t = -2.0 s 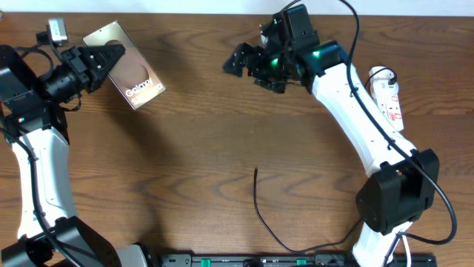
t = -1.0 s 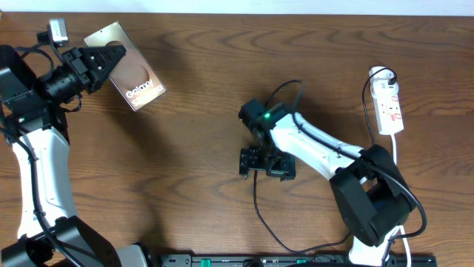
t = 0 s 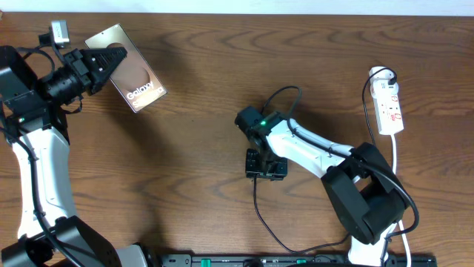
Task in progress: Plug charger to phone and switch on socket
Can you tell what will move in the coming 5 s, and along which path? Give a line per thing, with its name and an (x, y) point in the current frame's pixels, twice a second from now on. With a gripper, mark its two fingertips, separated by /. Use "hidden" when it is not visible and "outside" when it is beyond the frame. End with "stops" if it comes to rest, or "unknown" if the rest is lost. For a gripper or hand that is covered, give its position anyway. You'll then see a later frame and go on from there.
Galaxy phone: (126, 68) (126, 68) (126, 68) (126, 68) (126, 68) (126, 68) (128, 72) (141, 74) (160, 76) (165, 75) (169, 74)
black charger cable: (355, 225) (356, 225) (356, 225) (356, 225) (356, 225) (338, 212) (323, 200) (317, 196) (311, 191) (308, 188) (306, 185)
robot's left gripper: (125, 52)/(125, 51) (125, 52)/(125, 51) (125, 52)/(125, 51) (125, 52)/(125, 51) (125, 52)/(125, 51) (125, 52)/(125, 51) (128, 55)/(128, 55) (156, 59)/(156, 58) (164, 59)/(164, 59) (174, 59)/(174, 59) (173, 57)/(173, 57)
robot's right gripper: (253, 178)/(269, 180) (259, 180)/(260, 180) (256, 178)/(261, 179) (255, 177)/(261, 178) (259, 176)/(260, 176) (233, 169)/(233, 169) (200, 144)/(200, 144) (197, 138)/(197, 138) (188, 142)/(188, 142) (184, 132)/(184, 132) (185, 132)/(185, 132)

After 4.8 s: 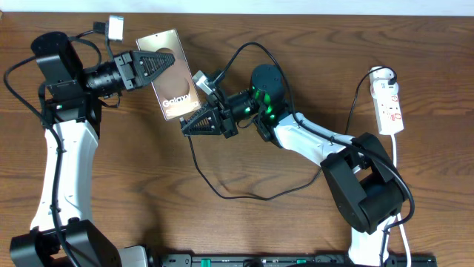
robot's right gripper: (184, 132)/(184, 132) (185, 132)/(185, 132) (188, 128)/(188, 128) (189, 127)/(189, 127) (188, 127)/(188, 127) (188, 126)/(188, 126) (188, 126)/(188, 126) (188, 126)/(188, 126) (185, 123)/(185, 123) (184, 118)/(183, 112) (194, 105)/(193, 93)

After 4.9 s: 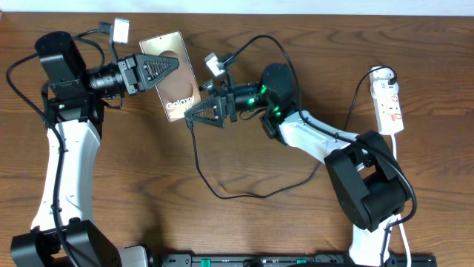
Galaxy phone: (171, 76) (153, 98) (153, 125) (152, 129) (150, 133) (150, 136) (153, 136) (157, 136) (162, 135) stops
black charger cable: (304, 182) (301, 185) (305, 194) (305, 195) (306, 196) (306, 197) (308, 198) (311, 198) stops
robot's left gripper: (177, 62)/(177, 62) (151, 85)/(152, 85) (150, 115)/(150, 115) (146, 118)/(147, 118) (143, 120)/(144, 119) (147, 129)/(147, 128) (146, 131)/(149, 128) (143, 137)/(153, 125) (138, 128)/(155, 107) (133, 97)/(152, 84) (132, 98)/(152, 85)
robot's right gripper: (188, 113)/(186, 100) (226, 81)/(225, 73) (228, 84)/(226, 76) (228, 85)/(226, 77) (228, 85)/(226, 77) (228, 85)/(226, 77) (228, 85)/(226, 77) (228, 85)/(226, 77) (227, 83)/(227, 80) (236, 83)/(246, 93) (300, 44)/(333, 54)

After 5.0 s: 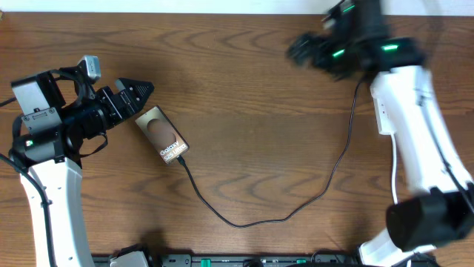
robot's right gripper: (300, 44)/(333, 54) (468, 48)/outside (407, 79)/(428, 94) (392, 80)/(418, 91) (382, 86)/(403, 99) (375, 83)/(397, 94) (375, 83)/(397, 94) (375, 83)/(397, 95) (373, 87)/(395, 99) (369, 85)/(392, 96) (372, 89)/(396, 103)

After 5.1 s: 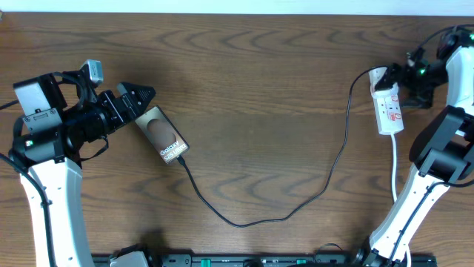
robot's left gripper: (133, 104)/(154, 90) (133, 104)/(154, 91) (133, 104)/(154, 91) (133, 104)/(154, 91) (130, 107)/(152, 93) (105, 112)/(146, 110) (124, 147)/(159, 145) (126, 154)/(160, 151) stops
robot's right gripper: (378, 88)/(405, 103) (406, 63)/(439, 81) (428, 37)/(469, 58) (428, 37)/(469, 58) (428, 37)/(469, 58) (428, 37)/(469, 58) (428, 37)/(469, 58) (428, 37)/(469, 58) (428, 37)/(469, 58) (430, 36)/(471, 57) (390, 17)/(431, 27)

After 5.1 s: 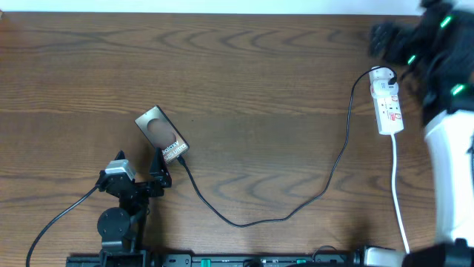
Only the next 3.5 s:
robot's right gripper: (369, 30)/(409, 37) (349, 123)/(387, 127) (355, 150)/(394, 157) (355, 150)/(398, 153) stops

